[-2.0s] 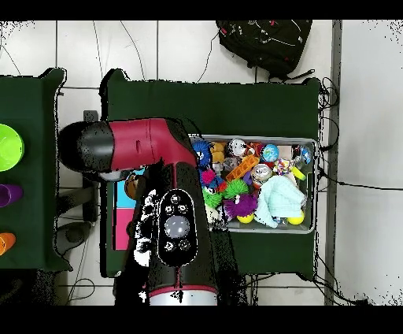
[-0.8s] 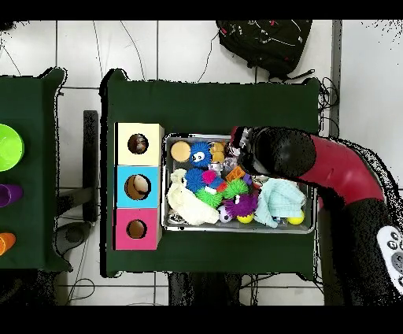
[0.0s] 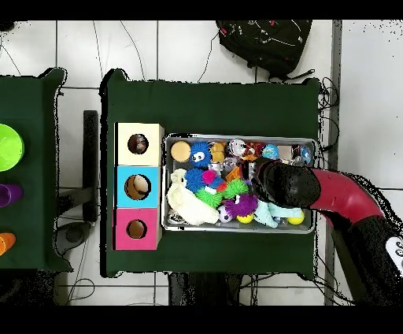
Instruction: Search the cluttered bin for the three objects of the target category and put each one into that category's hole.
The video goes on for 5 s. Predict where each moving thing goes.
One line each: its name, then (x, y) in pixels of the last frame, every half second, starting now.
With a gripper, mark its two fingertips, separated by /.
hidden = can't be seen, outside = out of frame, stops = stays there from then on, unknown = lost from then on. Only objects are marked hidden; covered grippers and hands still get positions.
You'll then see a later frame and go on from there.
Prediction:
blue globe ball: (270, 153) (270, 153) hidden hidden (270, 153) (270, 153) (266, 150) (264, 149) (263, 149) (262, 148) hidden
silvery white ball: hidden (261, 173) (261, 173) (261, 173) (261, 173) (261, 173) (255, 177) stops
gripper: (245, 164)/(258, 163) (251, 168)/(263, 166) (255, 149)/(267, 144) (257, 149)/(269, 144) (282, 168)/(294, 164) (284, 176)/(295, 173) (270, 169)/(281, 165) (265, 162)/(276, 159) (269, 160)/(276, 159) (274, 158)/(275, 158) (276, 149)/(276, 149)

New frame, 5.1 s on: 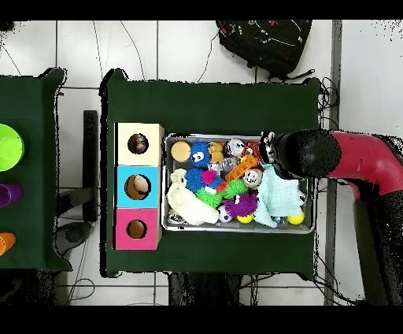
gripper: (272, 147)/(272, 147) (227, 152)/(227, 152) (164, 142)/(164, 142) (155, 131)/(156, 131) (140, 127)/(141, 127) (125, 132)/(125, 132) (133, 140)/(133, 140) (143, 148)/(143, 148) (141, 146)/(142, 146) (137, 147)/(138, 148) (137, 144)/(146, 147)

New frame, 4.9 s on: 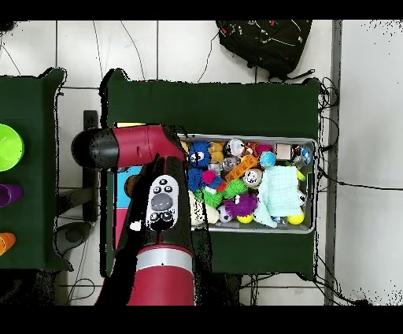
multicolored patterned ball: hidden hidden hidden (142, 141) (141, 139) (139, 137) (139, 137) (136, 136) (133, 135) (133, 134) (131, 140)
gripper: (137, 145)/(146, 148) (138, 145)/(144, 148) (140, 143)/(145, 145) (136, 141)/(147, 145) (141, 142)/(141, 142) (138, 143)/(138, 143) (133, 141)/(137, 143) (127, 135)/(139, 140) (127, 128)/(138, 133) (133, 125)/(133, 125) (132, 132)/(132, 132)

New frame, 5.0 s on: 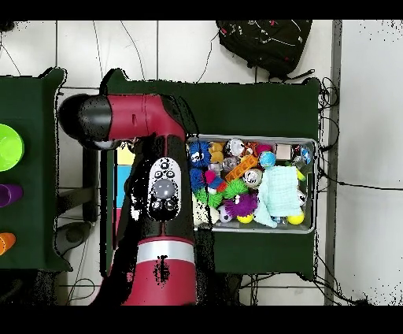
multicolored patterned ball: (132, 139) (128, 149) hidden hidden hidden hidden hidden hidden hidden hidden hidden
gripper: (133, 131)/(133, 131) (136, 142)/(136, 142) (144, 130)/(144, 130) (141, 129)/(141, 129) (139, 139)/(139, 139) (141, 144)/(141, 144) (145, 146)/(145, 146) (147, 147)/(147, 147) (145, 143)/(145, 143) (146, 139)/(150, 141) (142, 140)/(150, 144)

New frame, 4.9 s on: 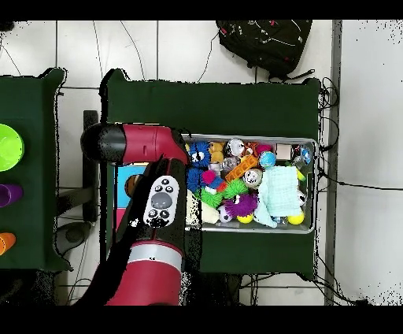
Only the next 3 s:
gripper: (142, 140)/(150, 144) (138, 141)/(148, 146) (138, 141)/(147, 146) (139, 145)/(139, 145) (145, 136)/(145, 136) (177, 125)/(177, 125) (215, 123)/(215, 123)

